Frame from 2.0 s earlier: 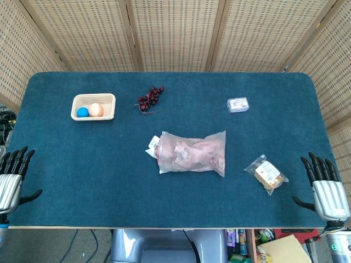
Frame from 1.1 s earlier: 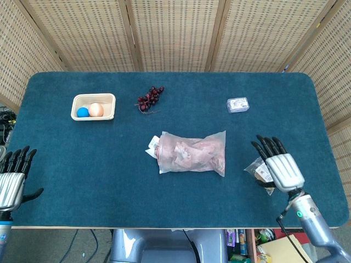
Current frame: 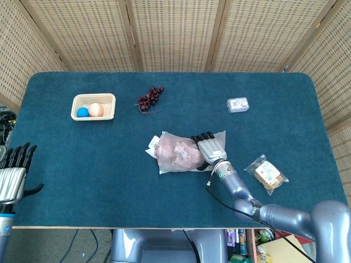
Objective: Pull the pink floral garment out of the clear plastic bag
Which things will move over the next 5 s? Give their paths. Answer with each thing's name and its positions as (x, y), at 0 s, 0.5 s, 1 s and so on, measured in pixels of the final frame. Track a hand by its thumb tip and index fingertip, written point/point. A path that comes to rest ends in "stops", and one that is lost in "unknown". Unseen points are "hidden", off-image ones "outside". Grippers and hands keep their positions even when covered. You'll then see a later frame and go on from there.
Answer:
pink floral garment: (189, 153) (180, 155) (164, 160) (158, 161) (157, 162) (156, 162) (155, 162) (154, 163) (152, 162) (158, 162) (161, 161)
clear plastic bag: (191, 153) (185, 156) (170, 160) (164, 162) (163, 163) (162, 163) (161, 163) (160, 164) (156, 163) (161, 163) (164, 161)
left robot hand: (43, 185)/(37, 146) (50, 181)/(44, 142) (85, 168)/(87, 142) (115, 166)/(120, 144) (128, 168)/(133, 147) (131, 171)/(138, 147) (133, 169)/(140, 147) (131, 166)/(139, 146) (129, 161)/(137, 142) (133, 159)/(142, 141) (136, 159)/(145, 140)
right robot hand: (197, 169)/(191, 138) (192, 167)/(189, 150) (180, 171)/(172, 151) (174, 172)/(164, 152) (173, 173)/(163, 153) (171, 174)/(161, 153) (172, 174)/(161, 153) (170, 175)/(160, 154) (168, 177)/(156, 149) (187, 176)/(171, 153) (182, 185)/(182, 175)

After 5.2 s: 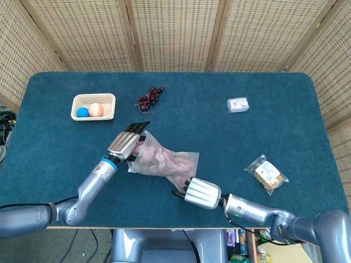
pink floral garment: (161, 161) (160, 161) (160, 161) (159, 161) (158, 160) (157, 160) (157, 160) (155, 159) (147, 152) (137, 142) (115, 125)
clear plastic bag: (165, 161) (163, 161) (163, 161) (163, 161) (162, 160) (161, 160) (160, 160) (158, 160) (166, 158) (177, 156) (196, 146)
left robot hand: (137, 158)/(145, 139) (135, 159)/(143, 139) (135, 159)/(143, 140) (135, 159)/(143, 140) (133, 159)/(141, 139) (132, 158)/(140, 139) (132, 158)/(140, 139) (129, 155)/(138, 137) (105, 139)/(112, 122) (76, 119)/(80, 105) (19, 106)/(24, 90)
right robot hand: (172, 192)/(184, 188) (166, 190)/(178, 187) (166, 188)/(176, 184) (166, 186)/(175, 182) (166, 185)/(174, 181) (170, 186)/(175, 180) (170, 187)/(176, 181) (172, 186)/(178, 180) (184, 179)/(190, 174) (199, 171)/(205, 165) (220, 158)/(226, 153)

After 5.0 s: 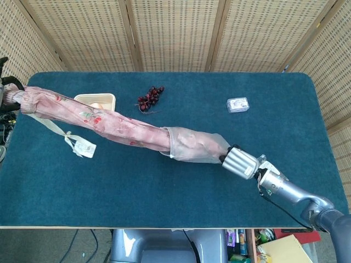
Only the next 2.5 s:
pink floral garment: (115, 125) (97, 127) (92, 127) (93, 131) (117, 145) (109, 144)
clear plastic bag: (196, 146) (222, 142) (237, 137) (242, 134) (229, 134) (227, 141)
left robot hand: (19, 106)/(24, 90) outside outside outside (25, 116)/(12, 67) (37, 132)/(26, 85)
right robot hand: (220, 158)/(226, 153) (248, 141)/(254, 138) (264, 133)/(270, 131) (268, 133)/(274, 131) (250, 142)/(257, 140) (245, 164)/(234, 148)

